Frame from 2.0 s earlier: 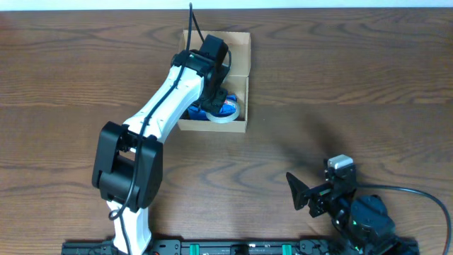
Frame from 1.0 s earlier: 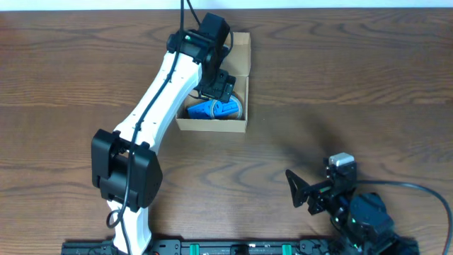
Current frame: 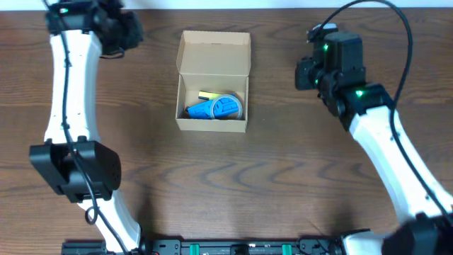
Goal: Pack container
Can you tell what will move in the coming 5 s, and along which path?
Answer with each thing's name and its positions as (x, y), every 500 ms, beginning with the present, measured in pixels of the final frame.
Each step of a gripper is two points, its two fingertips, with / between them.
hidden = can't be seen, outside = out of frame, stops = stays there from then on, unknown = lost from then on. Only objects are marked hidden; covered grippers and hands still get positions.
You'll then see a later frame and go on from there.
cardboard box with hinged lid: (213, 82) (213, 82) (213, 82) (213, 81) (214, 78) (214, 76) (213, 77) (212, 87) (212, 94) (211, 100) (211, 103)
robot's left gripper: (136, 37)/(137, 36) (143, 33)/(144, 32) (154, 42)/(155, 41) (170, 55)/(170, 55) (184, 56)/(184, 55) (190, 54)/(190, 54) (183, 54)/(184, 54) (182, 63)/(182, 63) (172, 64)/(172, 64) (165, 69)/(165, 68) (158, 70)/(159, 70)
robot's right gripper: (302, 60)/(302, 60) (286, 59)/(286, 59) (273, 62)/(273, 62) (266, 64)/(266, 64) (250, 58)/(250, 58) (243, 42)/(243, 42) (236, 40)/(236, 40) (235, 42)/(235, 42) (218, 77)/(218, 77) (210, 103)/(210, 103) (210, 106)/(210, 106)

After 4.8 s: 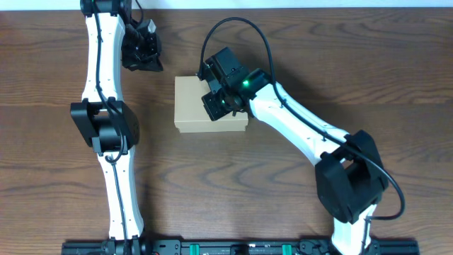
robot's left gripper: (160, 70)/(161, 70) (157, 70)/(158, 70) (134, 53)/(166, 47) (124, 53)/(161, 52) (127, 136)/(165, 142) (135, 177)/(172, 183) (124, 171)/(162, 172) (122, 167)/(161, 179) (127, 166)/(163, 175) (121, 170)/(156, 174) (120, 171)/(156, 173)
robot's right gripper: (210, 107)/(210, 107) (208, 104)/(211, 103) (201, 91)/(232, 74) (260, 103)/(296, 80) (292, 165)/(328, 139) (293, 174)/(328, 149) (295, 185)/(330, 161) stops

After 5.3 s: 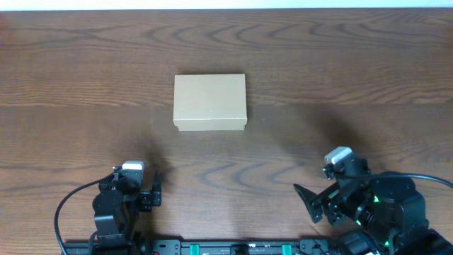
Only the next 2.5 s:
robot's right gripper: (295, 185)/(330, 161) (309, 176)/(348, 161) (311, 171)/(348, 165) (310, 173)/(345, 170) stops

